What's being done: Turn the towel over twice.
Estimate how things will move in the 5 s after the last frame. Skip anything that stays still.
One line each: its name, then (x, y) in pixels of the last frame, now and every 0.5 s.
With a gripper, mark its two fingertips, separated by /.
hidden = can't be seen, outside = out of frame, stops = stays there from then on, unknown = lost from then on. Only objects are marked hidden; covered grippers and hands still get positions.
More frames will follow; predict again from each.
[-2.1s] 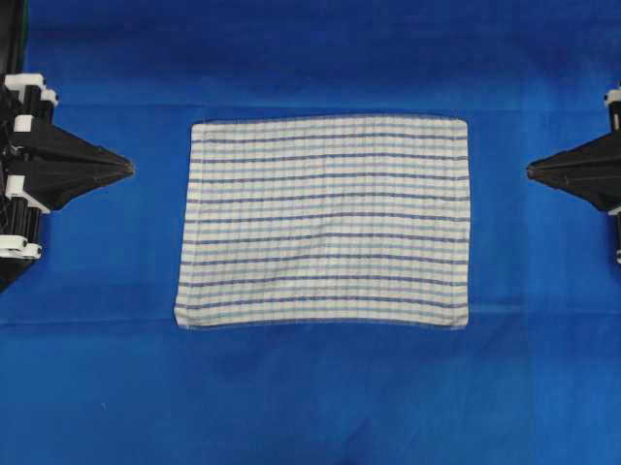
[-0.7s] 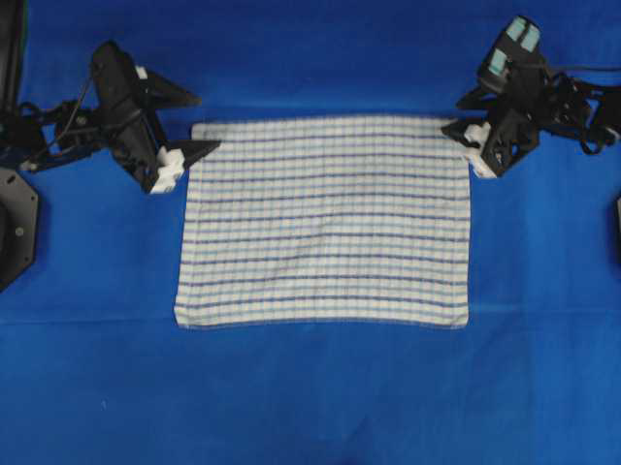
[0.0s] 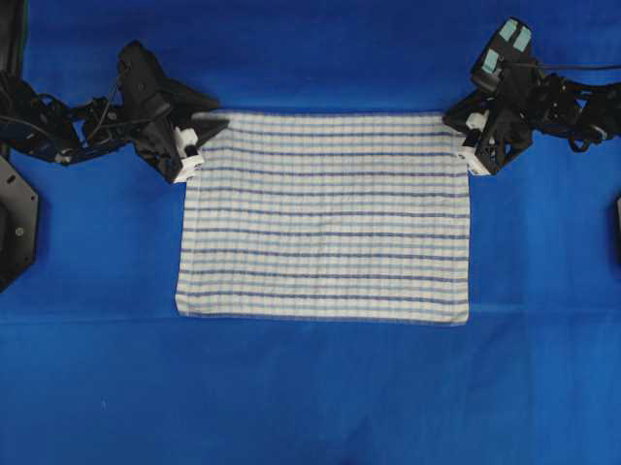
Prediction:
white towel with blue stripes: (325, 217) (322, 150) (319, 82) (316, 26) (316, 18) (330, 113) (313, 181) (307, 221) (306, 229) (306, 235) (306, 235)
robot's left gripper: (212, 112)/(221, 130) (211, 123)/(213, 127) (206, 32)/(209, 37) outside outside (195, 137)/(195, 143) (184, 259)/(184, 264) (189, 317)/(188, 322) (190, 318)/(189, 323) (198, 289)/(189, 350) (182, 226)/(171, 291)
robot's right gripper: (446, 129)/(456, 113) (446, 120)/(455, 107) (468, 21)/(479, 6) outside outside (473, 132)/(480, 116) (457, 261)/(462, 246) (448, 318)/(451, 303) (443, 328)/(446, 312) (433, 344)/(437, 289) (453, 257)/(453, 194)

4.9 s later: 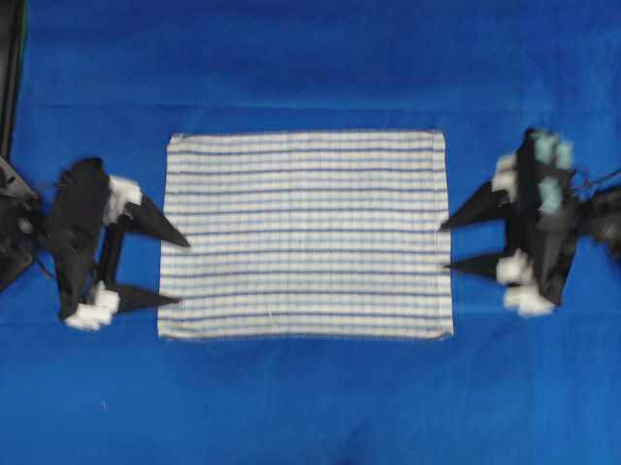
white towel with blue stripes: (306, 235) (306, 235) (306, 235) (306, 235) (306, 235) (306, 235) (307, 233) (309, 204) (319, 95) (311, 14) (324, 44)
robot's left gripper: (189, 243)/(177, 307) (149, 181)/(141, 248) (144, 173)/(138, 240) (159, 139)/(168, 197) (179, 120)/(198, 170) (185, 120)/(205, 162) (193, 143)/(194, 146) (190, 114)/(192, 117) (177, 2)/(180, 7) outside (167, 10)/(170, 16)
robot's right gripper: (445, 280)/(444, 217) (500, 214)/(497, 148) (500, 211)/(498, 147) (461, 168)/(474, 116) (427, 157)/(448, 114) (428, 154)/(450, 113) (435, 139)/(443, 125) (440, 109)/(450, 95) outside outside (506, 13)/outside

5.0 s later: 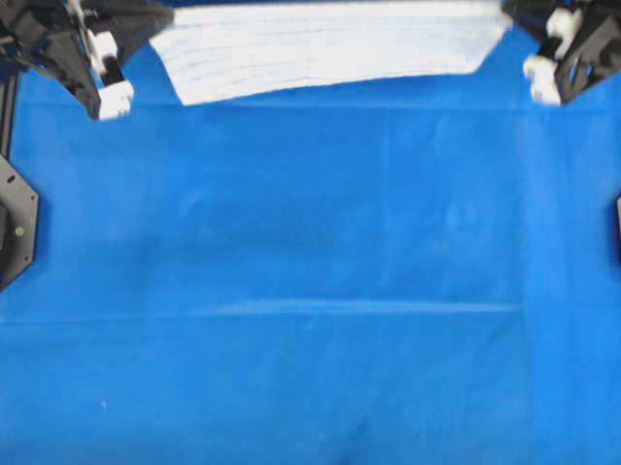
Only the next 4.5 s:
white towel with blue stripes: (324, 45) (321, 126) (318, 182) (318, 195) (319, 202) stops
robot's left gripper: (168, 12)/(170, 17) (189, 196)/(189, 201) (180, 279)/(180, 283) (180, 281)/(180, 286) (186, 257)/(183, 314) (192, 206)/(188, 266) (144, 109)/(149, 178) (138, 107)/(144, 175) (91, 110)/(97, 177) (82, 124)/(88, 188)
robot's right gripper: (505, 15)/outside (472, 192)/(481, 176) (466, 276)/(474, 260) (462, 287)/(469, 270) (447, 295)/(466, 245) (440, 252)/(456, 192) (492, 160)/(514, 91) (493, 158)/(514, 90) (548, 144)/(569, 80) (561, 159)/(581, 103)

